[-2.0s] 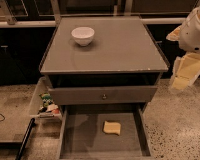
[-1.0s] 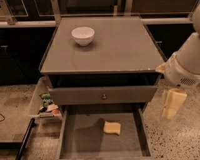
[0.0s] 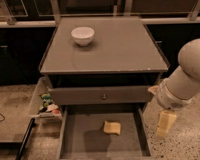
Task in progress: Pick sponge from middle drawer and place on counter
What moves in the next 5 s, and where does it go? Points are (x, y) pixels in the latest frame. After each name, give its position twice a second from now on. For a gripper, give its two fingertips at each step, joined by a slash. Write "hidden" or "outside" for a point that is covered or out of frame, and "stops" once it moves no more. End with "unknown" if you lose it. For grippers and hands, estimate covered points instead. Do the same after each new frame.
robot gripper with yellow fingers: (148, 90)/(160, 138) (145, 98)/(153, 141) (140, 102)/(146, 142) (139, 104)/(143, 143) (135, 110)/(136, 145) (130, 114)/(129, 148) (127, 116)/(126, 149) (123, 116)/(121, 146) (121, 115)/(118, 144) (120, 115)/(117, 144) (119, 115)/(116, 144)

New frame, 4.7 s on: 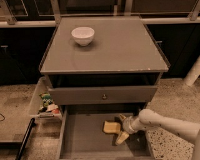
yellow sponge: (112, 128) (112, 128) (112, 128) (112, 128) (113, 128) (113, 128) (114, 128) (120, 123) (129, 114) (129, 114) (128, 107)
robot gripper with yellow fingers: (119, 115)/(117, 144) (118, 115)/(116, 144) (116, 118)/(114, 140) (114, 121)/(113, 136) (114, 122)/(114, 134) (115, 122)/(114, 134) (116, 122)/(115, 133) (122, 116)/(121, 129) (131, 107)/(131, 121) (131, 107)/(130, 121) (130, 99)/(130, 114)

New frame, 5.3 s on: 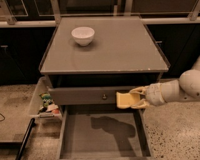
yellow sponge: (128, 100) (132, 90) (134, 81) (134, 75) (129, 70) (125, 65) (127, 58) (126, 59) (126, 58) (125, 54) (124, 49)
robot gripper with yellow fingers: (129, 92)/(131, 107) (132, 80)/(135, 97) (135, 71)/(139, 88) (135, 64)/(139, 82) (130, 61)/(133, 77) (126, 56)/(130, 71) (127, 49)/(132, 64) (127, 49)/(131, 65) (127, 49)/(130, 64) (127, 45)/(128, 60) (128, 41)/(127, 56)

